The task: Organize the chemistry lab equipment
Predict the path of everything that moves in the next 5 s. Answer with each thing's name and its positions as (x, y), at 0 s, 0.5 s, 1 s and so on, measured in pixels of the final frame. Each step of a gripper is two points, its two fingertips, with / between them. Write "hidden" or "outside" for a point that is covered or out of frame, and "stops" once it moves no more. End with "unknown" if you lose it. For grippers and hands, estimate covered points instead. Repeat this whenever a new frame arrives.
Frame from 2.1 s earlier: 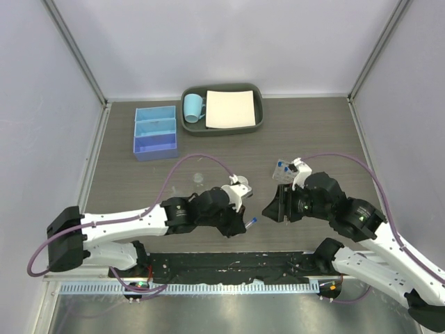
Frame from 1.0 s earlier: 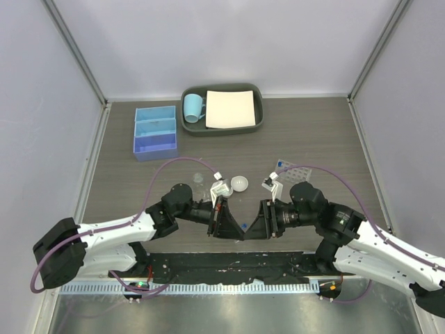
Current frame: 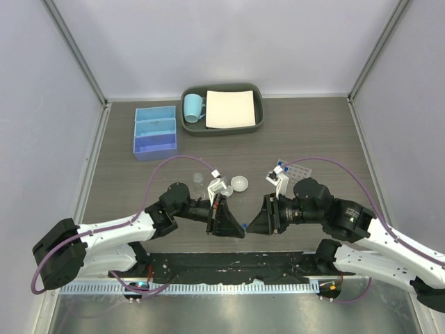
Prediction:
robot's left gripper: (244, 233)/(244, 234) (243, 234)/(243, 235) (236, 215)/(242, 226) (200, 196)/(219, 199) (195, 199)/(214, 202) stops
robot's right gripper: (247, 229)/(250, 228) (248, 227)/(250, 226) (248, 212)/(251, 211) (277, 178)/(280, 178) (294, 170)/(298, 170) (294, 169)/(297, 170) (292, 168)/(295, 169) (291, 169)/(295, 170) (291, 170)/(294, 171) stops

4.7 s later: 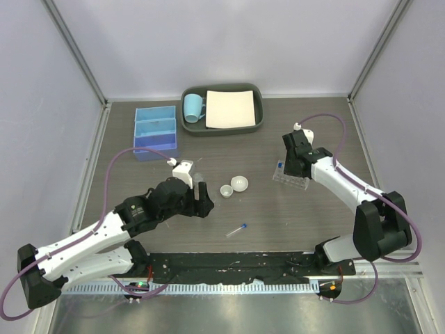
blue-capped test tube: (236, 230) (236, 230) (236, 230) (236, 230) hidden hidden hidden hidden (249, 237) stops
robot's left gripper: (194, 200)/(213, 204) (195, 202)/(214, 206) (200, 206)/(218, 211) (219, 218)/(233, 227) (220, 223)/(232, 232) (224, 228)/(234, 237) (231, 232)/(231, 233) (239, 238)/(240, 239) (241, 240)/(241, 241) stops
robot's right gripper: (290, 171)/(293, 172) (288, 172)/(295, 173) (296, 167)/(305, 168) (286, 178)/(296, 178) (276, 185)/(285, 185) (276, 188)/(285, 187) (275, 189)/(284, 188) (266, 197)/(276, 196) (259, 225)/(266, 221) (254, 234)/(260, 230) (254, 231)/(258, 229)

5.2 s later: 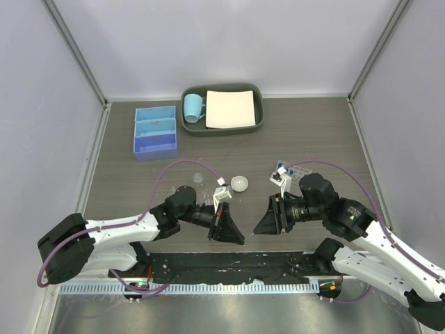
blue-capped test tube: (249, 237) (249, 236) (249, 235) hidden hidden hidden hidden hidden (296, 182) stops
robot's left gripper: (243, 240)/(243, 240) (243, 239)/(243, 240) (243, 232)/(243, 242) (217, 194)/(229, 197) (200, 204)/(211, 206) (196, 209)/(207, 211) stops
robot's right gripper: (254, 231)/(258, 229) (253, 231)/(256, 230) (253, 229)/(255, 228) (265, 202)/(268, 201) (304, 176)/(308, 176) (303, 170)/(306, 171) (298, 173)/(301, 174) (296, 175)/(299, 175) (295, 177)/(298, 178) (295, 177)/(302, 179) (306, 169)/(314, 171)

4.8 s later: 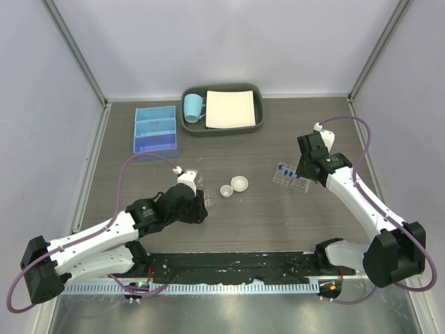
blue-capped test tube: (289, 178) (289, 178) (289, 178) (289, 178) (290, 178) (290, 178) (299, 177) (320, 177) (332, 177) stops
blue-capped test tube: (296, 182) (296, 182) (296, 182) (296, 182) (294, 181) (295, 180) (303, 178) (324, 178) (334, 177) (336, 176) hidden
clear test tube rack: (292, 177) (292, 177) (292, 177) (292, 177) (292, 177) (293, 176) (300, 175) (321, 176) (333, 175) stops
robot's left gripper: (196, 211)/(206, 213) (197, 212)/(207, 214) (198, 213)/(207, 214) (199, 213)/(207, 214) (199, 213)/(207, 215) (199, 213)/(207, 215) (200, 214)/(207, 215) (200, 213)/(207, 215) (202, 215)/(208, 216) (201, 214)/(208, 215) (203, 192)/(211, 193)
robot's right gripper: (303, 171)/(311, 173) (303, 168)/(311, 171) (299, 166)/(307, 169) (296, 170)/(304, 173) (295, 171)/(302, 173) (295, 169)/(301, 172) (302, 167)/(309, 171) (326, 169)/(332, 174) (341, 167)/(346, 173) (350, 154)/(357, 161) (319, 128)/(329, 133)

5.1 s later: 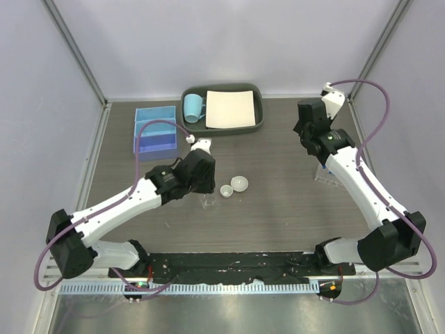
blue three-compartment organizer: (156, 133) (156, 133) (156, 132) (156, 131) (155, 129) (157, 138) (164, 153) (186, 159) (201, 161) (208, 161) (212, 161)
robot's left gripper: (205, 182)/(213, 183) (178, 137)/(191, 133) (160, 136)/(170, 127) (164, 139)/(171, 130) (162, 132)/(163, 131) (155, 145)/(155, 145) (159, 166)/(160, 165) (173, 170)/(173, 170) (202, 172)/(202, 172) (206, 169)/(210, 167) (196, 168)/(209, 164)
robot's right gripper: (305, 124)/(316, 129) (259, 136)/(270, 137) (245, 163)/(256, 162) (240, 177)/(251, 176) (239, 179)/(249, 177) (237, 182)/(248, 181) (240, 186)/(251, 185) (249, 194)/(259, 192) (253, 199)/(263, 198) (256, 201)/(266, 199) (256, 202)/(266, 200)

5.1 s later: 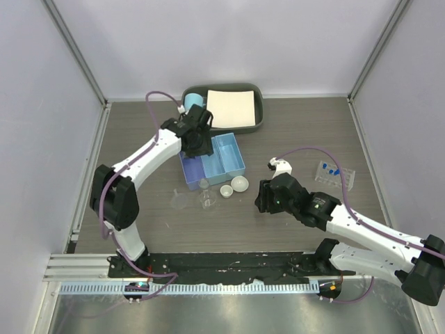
clear plastic funnel: (179, 200) (179, 200) (179, 200) (179, 200) (179, 200) (178, 198) (182, 166) (190, 160) (190, 152) (193, 151) (193, 151)
robot's left gripper: (195, 156)/(209, 154) (170, 165)/(186, 162) (164, 197)/(177, 192) (170, 196)/(183, 192) (174, 194)/(180, 192) (175, 194)/(176, 194) (178, 157)/(179, 157) (188, 155)/(189, 155) (185, 148)/(186, 148) (191, 146)/(192, 146) (189, 145)/(190, 144)
robot's right gripper: (256, 202)/(266, 200) (256, 204)/(266, 202) (256, 206)/(266, 204) (257, 206)/(266, 204) (257, 208)/(267, 206) (257, 209)/(267, 207) stops

